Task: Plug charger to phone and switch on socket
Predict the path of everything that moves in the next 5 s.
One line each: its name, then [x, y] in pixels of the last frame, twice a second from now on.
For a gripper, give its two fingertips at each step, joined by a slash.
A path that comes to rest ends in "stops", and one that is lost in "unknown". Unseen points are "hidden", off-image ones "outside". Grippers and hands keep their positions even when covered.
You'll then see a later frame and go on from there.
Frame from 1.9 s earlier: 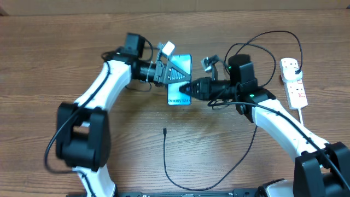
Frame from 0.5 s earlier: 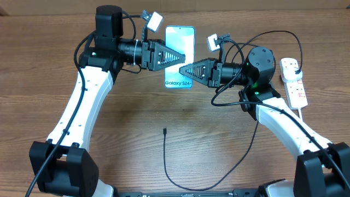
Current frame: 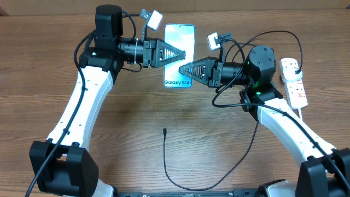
Galaxy smartphone with blue screen: [179, 56] [175, 70] [161, 95] [164, 106] [164, 106] [164, 105] stops
robot's left gripper: [185, 55]/[185, 55] [179, 68]/[179, 68] [163, 94]/[163, 94] [166, 105]/[167, 105] [165, 104]/[166, 104] [165, 103]/[167, 103] [164, 102]/[168, 103] stops
robot's right gripper: [181, 69]/[181, 69] [193, 73]/[195, 75] [212, 101]/[223, 105] [214, 100]/[235, 108] stops

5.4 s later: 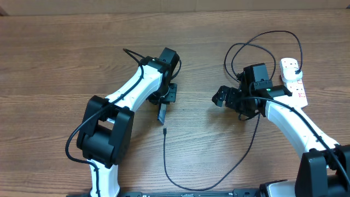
Galaxy smartphone with blue screen: [164, 103] [164, 103] [166, 98] [173, 88] [176, 81] [163, 80] [151, 87] [152, 96] stops
robot's left gripper: [162, 101]/[166, 101] [164, 101]/[166, 102] [165, 102]/[165, 102] [176, 82]/[177, 81] [184, 81]/[184, 81] [159, 75]/[159, 75] [158, 87]/[158, 87] [155, 93]/[155, 93] stops

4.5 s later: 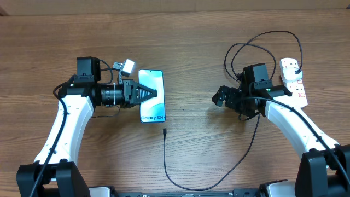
Galaxy smartphone with blue screen: [152, 96] [152, 96] [152, 96] [152, 96] [152, 96] [152, 96] [152, 96] [151, 94] [144, 88] [134, 82] [134, 83]
robot's left gripper: [155, 93]/[155, 93] [155, 93]/[155, 93] [155, 93]/[155, 92] [155, 92]/[155, 92] [155, 92]/[155, 92] [155, 92]/[155, 92] [155, 92]/[155, 92] [155, 92]/[155, 92] [148, 81]/[149, 81] [137, 79]/[137, 79] [137, 79]/[137, 79]
robot's right gripper: [214, 99]/[236, 107] [214, 99]/[235, 107] [210, 104]/[210, 104] [215, 102]/[215, 102] [193, 115]/[193, 115] [173, 124]/[197, 120] [174, 125]/[195, 121] [178, 124]/[191, 122] [177, 126]/[188, 126] [166, 139]/[173, 139] [163, 137]/[169, 137]

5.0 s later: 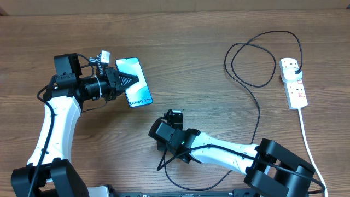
Galaxy smartphone with blue screen: [134, 83] [134, 82] [131, 81] [121, 78] [126, 82] [136, 89] [146, 96] [149, 98] stops
black charging cable plug: hidden hidden hidden [161, 126] [154, 134] [158, 132] [163, 130] stops
robot's left gripper: [137, 79]/[137, 79] [137, 79]/[137, 78] [135, 77]/[135, 76] [125, 74]/[125, 73] [127, 78]/[127, 78] [132, 87]/[132, 87] [150, 93]/[150, 93] stops
robot's right gripper: [163, 137]/[169, 137] [164, 137]/[169, 137] [174, 140]/[174, 140] [162, 137]/[162, 137] [157, 140]/[157, 140] [158, 140]/[158, 140] [169, 138]/[169, 138] stops

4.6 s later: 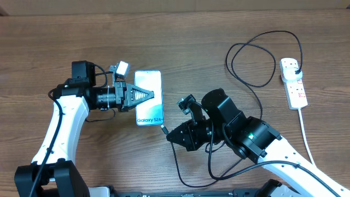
Galaxy smartphone with blue screen: [149, 98] [149, 97] [149, 95] [148, 94] [148, 91] [149, 89] [154, 85] [155, 85] [161, 88] stops
black charging cable plug: [164, 129] [163, 131] [161, 132] [160, 132] [160, 126] [161, 120] [161, 121] [162, 124] [162, 128] stops
robot's left gripper: [153, 94]/[153, 94] [152, 92]/[152, 92] [152, 91]/[152, 91] [152, 91]/[152, 91] [151, 90]/[151, 90] [153, 85]/[153, 85] [157, 81]/[157, 81] [159, 82]/[159, 82] [164, 84]/[164, 84] stops
robot's right gripper: [169, 137]/[169, 137] [167, 135]/[167, 135] [163, 137]/[163, 137] [166, 144]/[166, 144] [162, 139]/[162, 139] [164, 129]/[164, 129] [163, 130]/[163, 130] [166, 133]/[166, 133] [166, 136]/[166, 136] stops

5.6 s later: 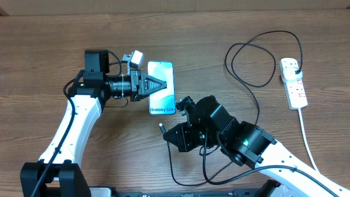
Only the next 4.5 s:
Galaxy smartphone with blue screen: [161, 88] [161, 87] [161, 85] [161, 83] [161, 79] [160, 76] stops
black charging cable plug: [162, 128] [162, 128] [162, 128] [163, 119] [164, 111] [162, 110] [162, 106] stops
robot's left gripper: [165, 85]/[165, 85] [165, 84]/[165, 84] [165, 82]/[165, 82] [165, 79]/[165, 79] [164, 76]/[164, 76] [163, 72]/[163, 71] stops
robot's right gripper: [166, 137]/[166, 137] [166, 137]/[166, 137] [165, 137]/[165, 137] [165, 126]/[165, 126] [165, 121]/[165, 121] [162, 118]/[162, 118] [163, 115]/[163, 115] [164, 114]/[164, 114] [166, 112]/[166, 112] [167, 112]/[167, 112]

